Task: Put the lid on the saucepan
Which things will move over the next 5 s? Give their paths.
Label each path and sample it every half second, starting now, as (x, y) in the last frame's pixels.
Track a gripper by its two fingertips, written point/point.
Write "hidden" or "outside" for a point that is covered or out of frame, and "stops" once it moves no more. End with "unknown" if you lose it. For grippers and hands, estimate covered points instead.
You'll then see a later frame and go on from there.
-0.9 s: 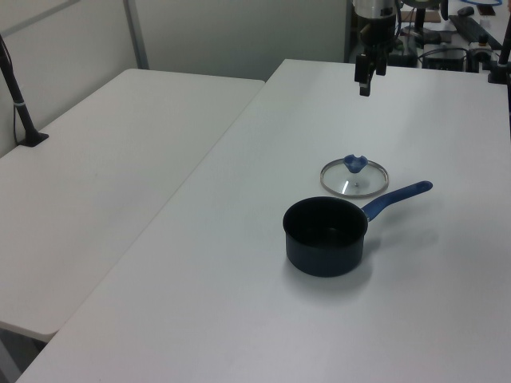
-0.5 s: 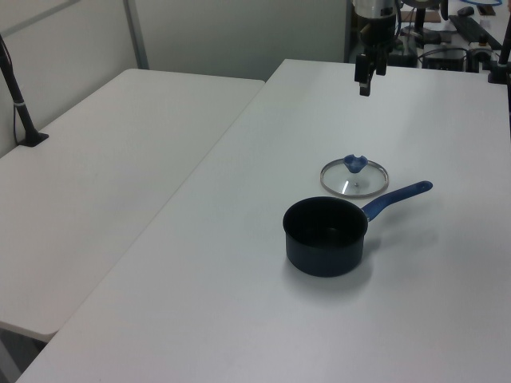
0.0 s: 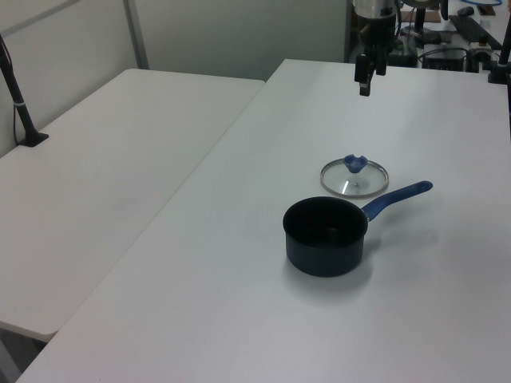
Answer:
glass lid with blue knob: (354, 176) (354, 176) (354, 176) (354, 176) (353, 173) (345, 164) (332, 158) (328, 188) (322, 208) (320, 219) (321, 220)
gripper: (380, 77)/(365, 96) (362, 101)/(349, 121) (361, 139)/(354, 160) (360, 154)/(354, 173) (357, 160)/(353, 173) (350, 140)/(344, 152) (337, 142)/(330, 154) (335, 168)/(328, 183) (330, 188)/(324, 203) (325, 201)/(319, 217) (325, 199)/(319, 216)

